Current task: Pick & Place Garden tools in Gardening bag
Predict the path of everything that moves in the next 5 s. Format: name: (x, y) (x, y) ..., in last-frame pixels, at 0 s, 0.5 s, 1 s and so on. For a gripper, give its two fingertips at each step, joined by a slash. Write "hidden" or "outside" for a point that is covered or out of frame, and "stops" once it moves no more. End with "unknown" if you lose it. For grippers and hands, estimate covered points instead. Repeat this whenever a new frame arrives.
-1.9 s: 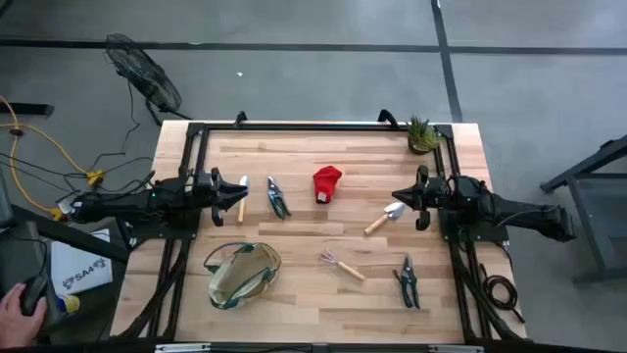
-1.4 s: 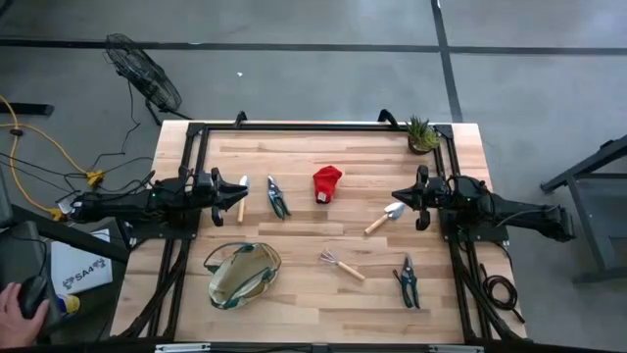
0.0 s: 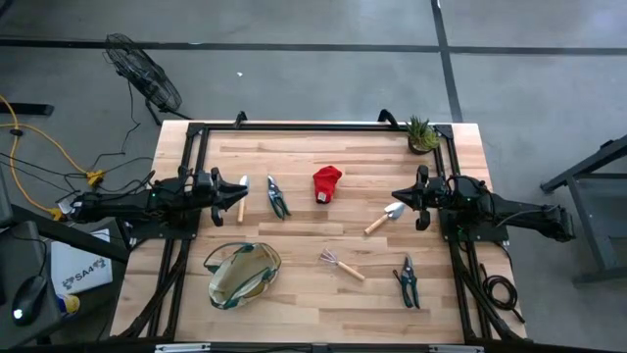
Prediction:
robot's left gripper: (247, 188)/(247, 193) (246, 186)/(246, 190) (247, 186)/(247, 190) (259, 186)/(261, 197) (272, 185)/(274, 198) (276, 191)/(271, 203) (278, 198)/(270, 208) (284, 207)/(276, 216) (281, 208)/(272, 217) (277, 211)/(271, 218) (276, 217)/(274, 219)

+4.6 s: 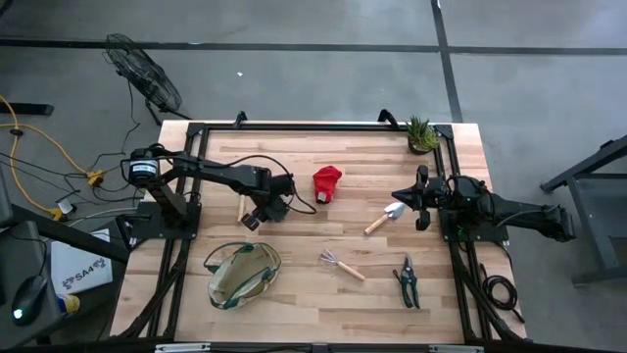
green pruning shears: (277, 200) (282, 202) (287, 204) (291, 221) (288, 224) (284, 228) (277, 248) (275, 252) (278, 253) stops
robot's left gripper: (276, 213)/(271, 218) (274, 220)/(273, 222) (290, 220)/(289, 222) (287, 223)/(284, 224) (282, 222)/(278, 223) (278, 233)/(275, 233) (276, 252)/(272, 252) (274, 256)/(270, 256) stops

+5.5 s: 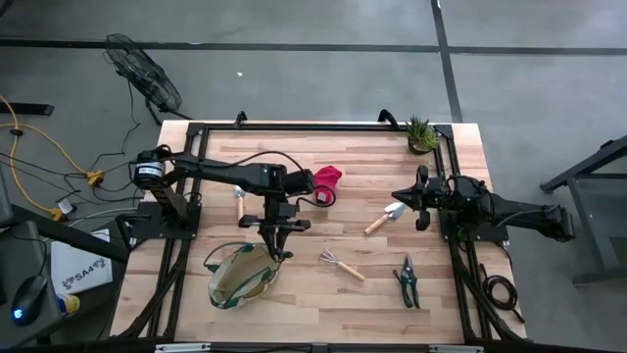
robot's left gripper: (277, 258)/(274, 258) (275, 262)/(271, 262) (276, 263)/(270, 262) (274, 263)/(273, 263) (274, 262)/(272, 262) (273, 261)/(271, 261) (275, 262)/(270, 262) (278, 262)/(269, 262) (276, 258)/(276, 258) (281, 238)/(281, 239) (293, 201)/(293, 201)

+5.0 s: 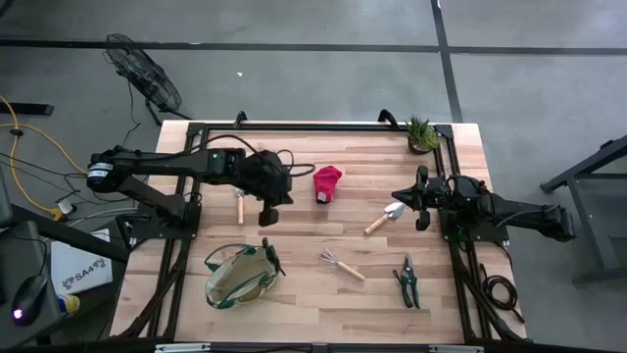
red gardening glove: (326, 183) (326, 183) (326, 183) (326, 183) (326, 183) (326, 183) (324, 187) (323, 190) (318, 194) (301, 197) (279, 205)
robot's left gripper: (293, 201)/(293, 201) (295, 177)/(295, 177) (305, 177)/(305, 177) (316, 180)/(317, 181) (321, 174)/(330, 180) (322, 173)/(335, 180) (318, 180)/(329, 186) (320, 189)/(321, 190) (321, 190)/(321, 190) (303, 192)/(303, 193) (277, 204)/(277, 205)

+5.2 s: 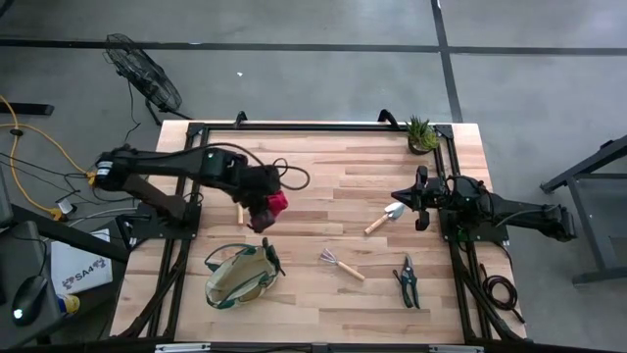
red gardening glove: (268, 209) (256, 230) (243, 250) (233, 268) (230, 277) (229, 279) (228, 278) (230, 277) (233, 276) (235, 273) (237, 272)
robot's left gripper: (267, 207)/(267, 208) (255, 216)/(255, 217) (240, 241)/(240, 241) (233, 264)/(233, 265) (237, 267)/(237, 268) (238, 269)/(239, 269) (235, 270)/(235, 271) (242, 273)/(242, 275) (246, 269)/(246, 270) (248, 264)/(248, 266) (251, 264)/(251, 265)

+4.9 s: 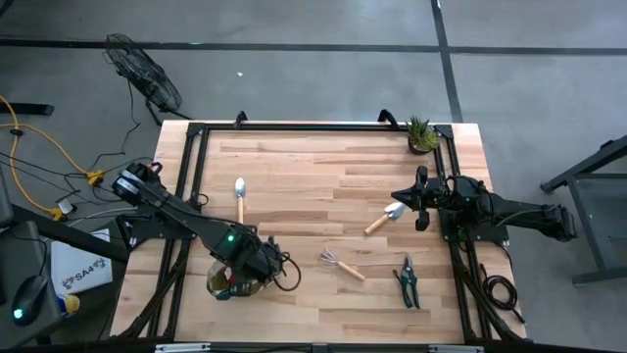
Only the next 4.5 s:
red gardening glove: (237, 272) (239, 272) (239, 272) (242, 272) (245, 272) (248, 270) (250, 269) stops
robot's left gripper: (250, 264)/(250, 265) (252, 266)/(252, 267) (250, 267)/(250, 268) (255, 265)/(255, 269) (258, 258)/(259, 273) (256, 252)/(257, 269) (266, 247)/(268, 265) (280, 252)/(282, 269) (285, 242)/(290, 259) (280, 216)/(287, 232)

